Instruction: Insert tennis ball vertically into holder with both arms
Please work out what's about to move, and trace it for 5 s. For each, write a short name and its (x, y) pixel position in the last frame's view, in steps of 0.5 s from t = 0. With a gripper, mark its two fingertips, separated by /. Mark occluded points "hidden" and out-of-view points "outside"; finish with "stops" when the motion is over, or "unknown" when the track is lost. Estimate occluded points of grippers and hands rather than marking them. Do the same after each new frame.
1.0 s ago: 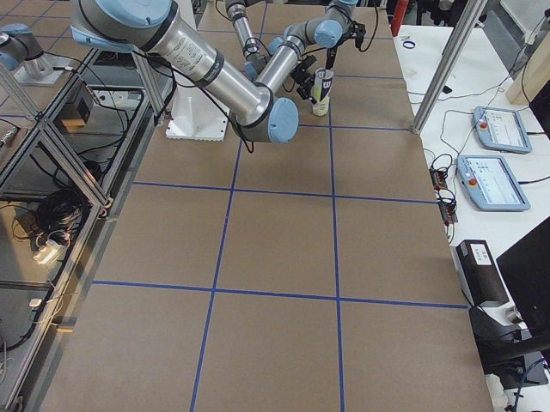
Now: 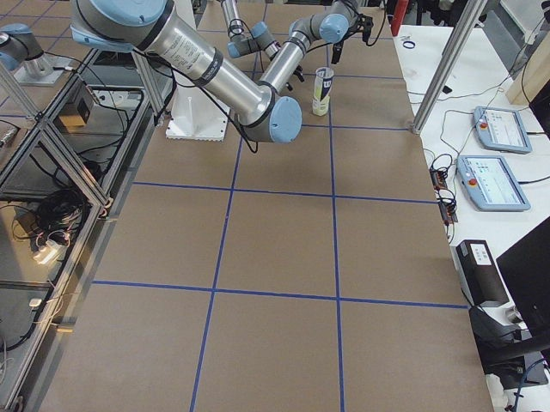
robot's left gripper: (303, 83)/(292, 91) (297, 68)/(285, 75) (320, 43)/(312, 52) (335, 19)/(329, 28) (339, 5)/(334, 15) (337, 1)/(334, 10) outside/(332, 5) outside/(328, 6) outside/(326, 2) outside/(324, 1) outside/(318, 2)
robot's right gripper: (336, 46)/(333, 64) (358, 56)/(356, 76) (373, 109)/(376, 130) (372, 165)/(378, 187) (362, 200)/(367, 224) (357, 222)/(361, 247) (351, 238)/(354, 265) (340, 254)/(342, 283) (329, 266)/(329, 297) (324, 250)/(322, 281) (322, 251)/(319, 282)

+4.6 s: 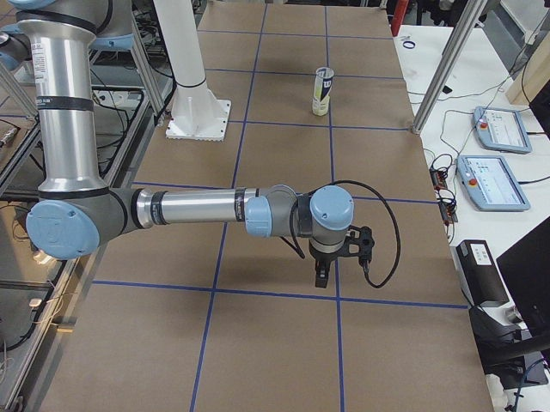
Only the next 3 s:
robot's left gripper: outside/(324, 2) outside/(318, 2) stops

